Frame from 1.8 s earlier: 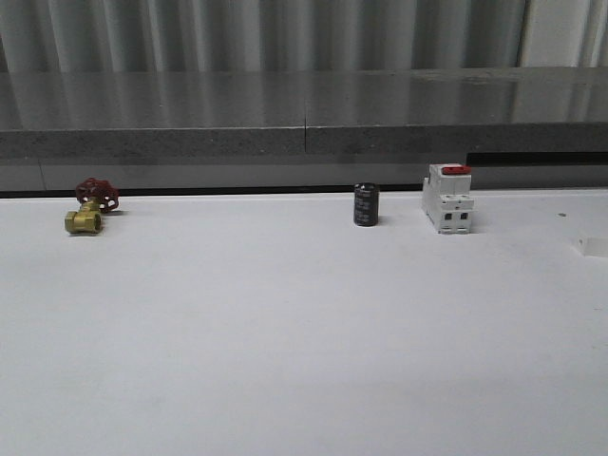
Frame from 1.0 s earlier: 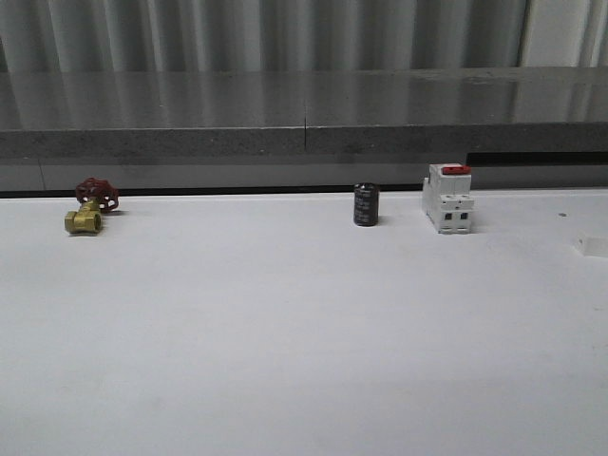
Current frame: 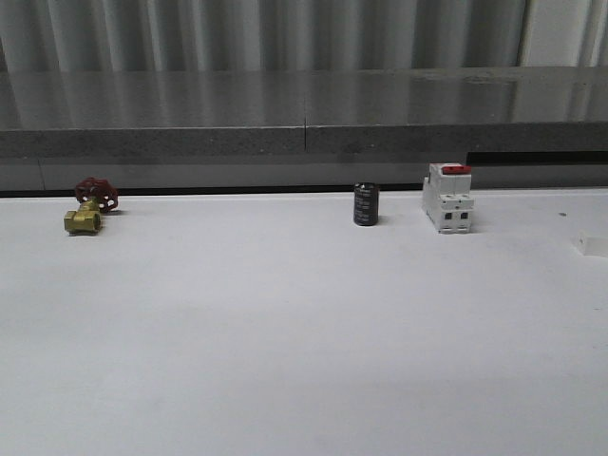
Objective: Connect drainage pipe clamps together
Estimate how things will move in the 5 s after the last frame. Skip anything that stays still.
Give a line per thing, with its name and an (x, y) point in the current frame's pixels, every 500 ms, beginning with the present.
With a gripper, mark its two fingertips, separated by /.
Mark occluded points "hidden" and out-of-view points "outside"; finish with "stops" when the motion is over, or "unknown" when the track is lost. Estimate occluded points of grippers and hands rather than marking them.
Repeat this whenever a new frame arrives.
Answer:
white half-ring pipe clamp: hidden hidden hidden hidden hidden hidden (120, 201) (154, 236) (189, 269) (192, 269) (193, 273)
robot's left gripper: outside outside outside outside outside outside outside/(7, 196) (149, 256)/(165, 256) (154, 270)/(170, 270) (158, 271)/(174, 271) (161, 275)/(177, 276)

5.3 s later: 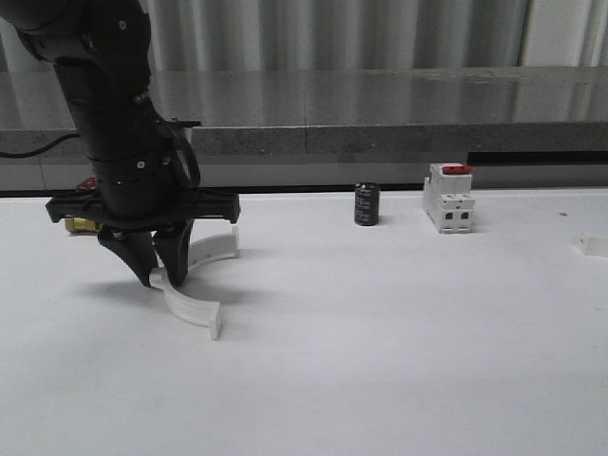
robot's left gripper: (158, 281)/(179, 281) (133, 275)/(190, 277) (43, 90)/(110, 91) outside outside outside stops

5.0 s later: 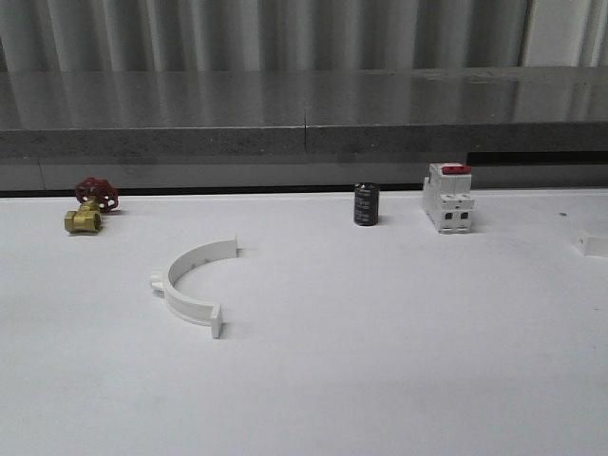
white half-ring pipe clamp: (595, 246) (595, 246) (593, 245) (590, 242) (497, 230) (351, 223) (283, 261) (271, 274) (268, 278) (265, 281) (262, 284)
robot's right gripper: outside outside outside outside (559, 213)/(583, 217) (374, 197)/(396, 199) (295, 254)/(316, 255) (292, 259)/(313, 260) (293, 276)/(314, 277) (285, 276)/(306, 278) (272, 277)/(316, 281)

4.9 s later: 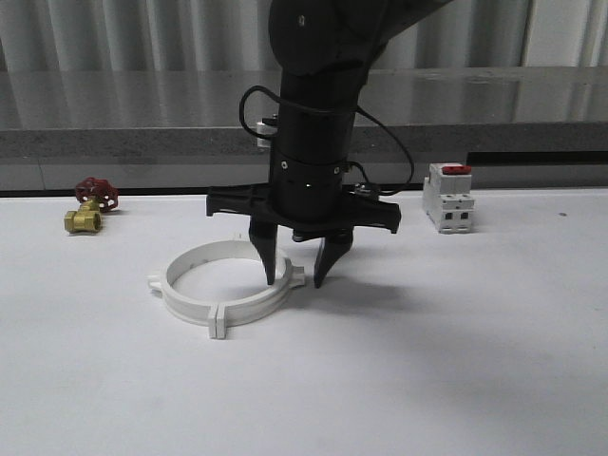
robot's right gripper: (276, 277)/(313, 281) (271, 254)/(318, 257) (420, 113)/(471, 112) outside outside outside outside outside outside outside outside

